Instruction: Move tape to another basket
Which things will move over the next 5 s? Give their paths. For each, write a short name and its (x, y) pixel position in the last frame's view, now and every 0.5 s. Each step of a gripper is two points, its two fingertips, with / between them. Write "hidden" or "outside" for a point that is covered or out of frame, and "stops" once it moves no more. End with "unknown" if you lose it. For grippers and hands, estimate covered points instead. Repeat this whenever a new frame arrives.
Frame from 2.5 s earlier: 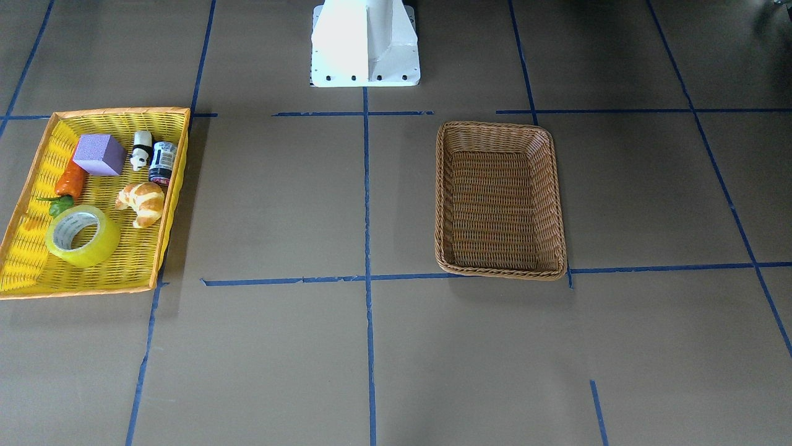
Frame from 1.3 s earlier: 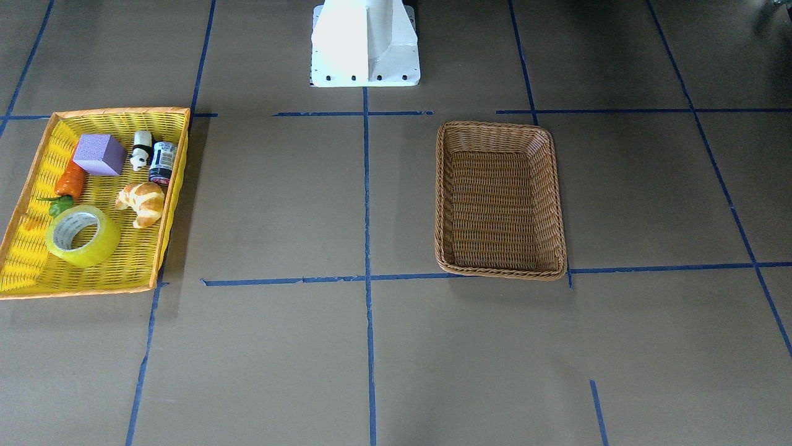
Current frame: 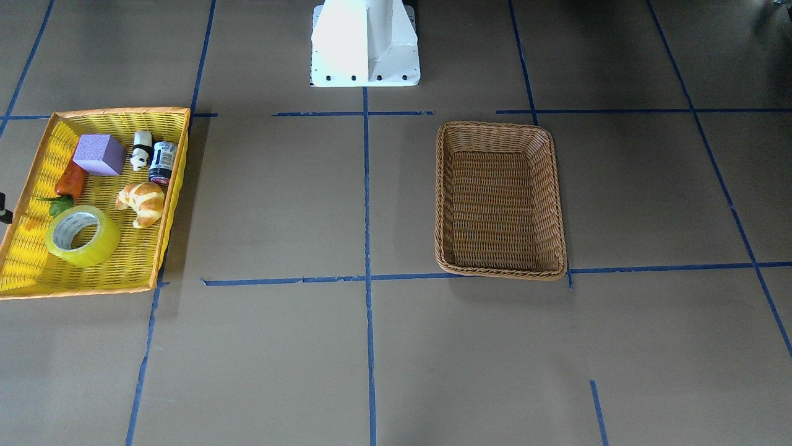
yellow tape roll: (83, 235) (83, 235) (83, 235) (83, 235) (100, 214) (119, 191) (151, 163) (206, 127) (261, 91) (305, 57) (316, 30)
robot's left gripper: outside outside outside outside outside outside (746, 142)/(713, 130) (611, 141)/(575, 130) (527, 134)/(489, 114) (449, 84)/(427, 53) (395, 23)/outside
robot's right gripper: (31, 223)/outside (68, 228)/(17, 242) (75, 232)/(27, 245) (70, 239)/(45, 245) (62, 237)/(51, 240) (69, 212)/(59, 215) (147, 162)/(138, 164) (246, 121)/(238, 125) (285, 87)/(278, 92) (301, 55)/(296, 60) (311, 20)/(307, 28)

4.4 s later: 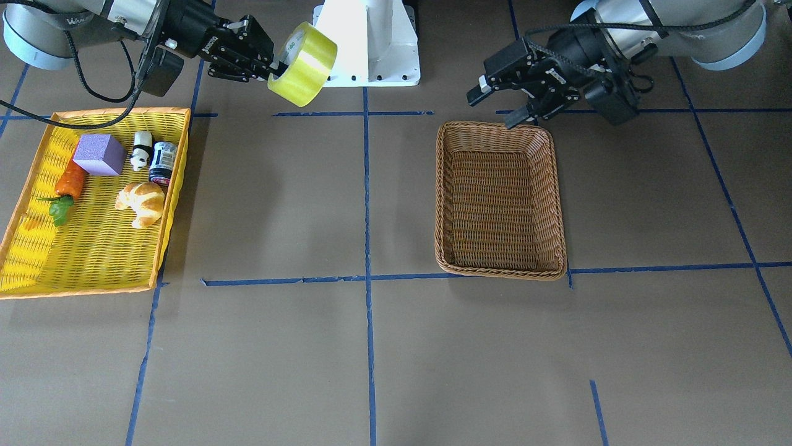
yellow tape roll: (302, 64) (313, 37) (324, 11) (331, 3) (337, 2) (343, 2) (353, 6) (366, 14) (379, 22) (412, 102) (458, 157)
robot's left gripper: (469, 101)/(442, 73) (406, 35)/outside outside outside outside outside outside outside outside (387, 96)/(387, 96) (444, 168)/(444, 168)
robot's right gripper: (297, 63)/(292, 68) (308, 27)/(304, 35) (323, 1)/(319, 9) outside outside outside outside outside/(329, 12) (308, 12)/(301, 43) (258, 97)/(245, 117) (215, 135)/(197, 150)

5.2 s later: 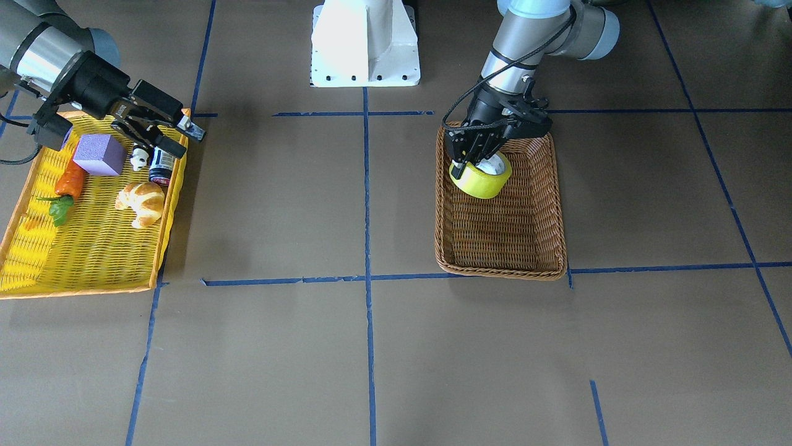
yellow tape roll: (480, 173) (495, 178) (505, 183) (504, 186) (500, 189) stops
robot's left gripper: (459, 178)/(459, 178) (474, 183)/(473, 183) (482, 192)/(482, 192) (482, 198)/(482, 198) (477, 197)/(474, 197) (513, 190)/(472, 195) (626, 162)/(570, 163) outside/(755, 167) outside outside outside
robot's right gripper: (205, 139)/(186, 154) (202, 142)/(183, 156) (199, 150)/(180, 163) (199, 160)/(179, 170) (199, 163)/(180, 173) (192, 167)/(173, 176) (89, 185)/(60, 194) outside outside outside outside

